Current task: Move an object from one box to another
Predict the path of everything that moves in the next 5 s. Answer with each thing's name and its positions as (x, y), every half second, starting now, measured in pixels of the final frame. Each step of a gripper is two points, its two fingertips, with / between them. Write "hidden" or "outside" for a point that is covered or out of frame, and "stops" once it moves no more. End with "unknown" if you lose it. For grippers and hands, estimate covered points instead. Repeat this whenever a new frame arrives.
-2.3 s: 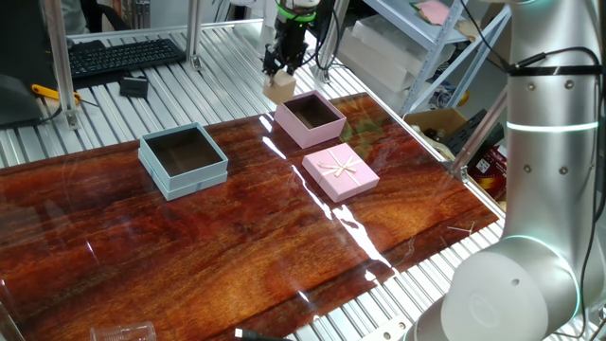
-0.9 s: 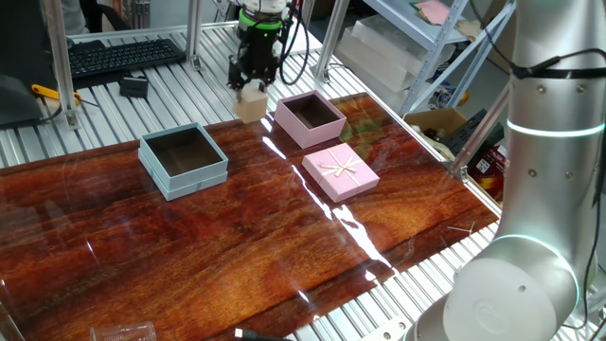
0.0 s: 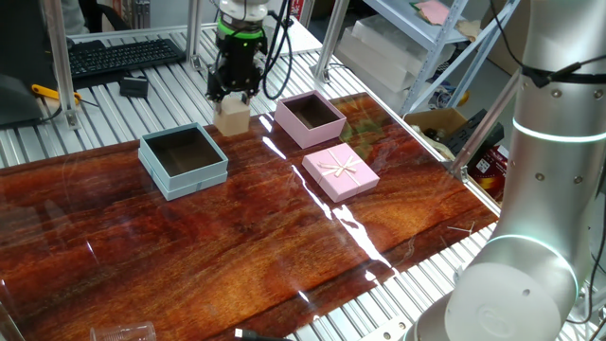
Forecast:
wooden cube: (231, 117) (226, 122) (220, 129) (219, 129) (219, 128) (219, 128) (219, 128) (218, 128) (212, 132) (206, 136) (205, 136)
gripper: (218, 112)/(240, 108) (210, 119)/(233, 116) (206, 124)/(230, 121) (205, 123)/(229, 120) (205, 123)/(229, 119) (205, 124)/(229, 119) (206, 124)/(228, 118) (205, 124)/(227, 118) (197, 127)/(221, 122) (192, 132)/(216, 128) (191, 132)/(216, 128)

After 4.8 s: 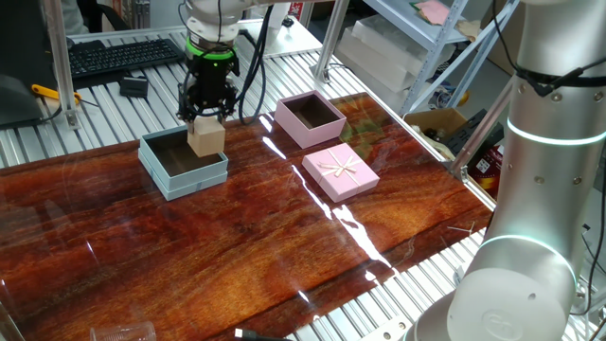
wooden cube: (205, 136) (205, 136) (205, 136) (206, 136) (205, 135) (201, 137) (196, 140) (191, 142) (188, 143) (184, 146) (181, 150)
gripper: (192, 132)/(216, 128) (190, 131)/(215, 128) (190, 131)/(215, 127) (192, 132)/(216, 128) (190, 132)/(215, 127) (185, 134)/(210, 130) (180, 137)/(205, 133) (176, 136)/(200, 133) (173, 138)/(197, 135) (169, 143)/(193, 139) (167, 147)/(190, 143)

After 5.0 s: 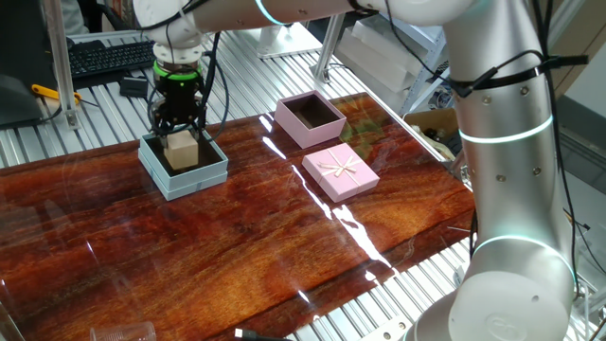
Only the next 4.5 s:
gripper: (167, 147)/(190, 143) (166, 148)/(190, 144) (167, 149)/(190, 144) (167, 150)/(190, 145) (167, 150)/(190, 145) (167, 150)/(190, 146) (166, 149)/(191, 145) (168, 144)/(192, 140) (177, 141)/(194, 138) (179, 136)/(195, 134)

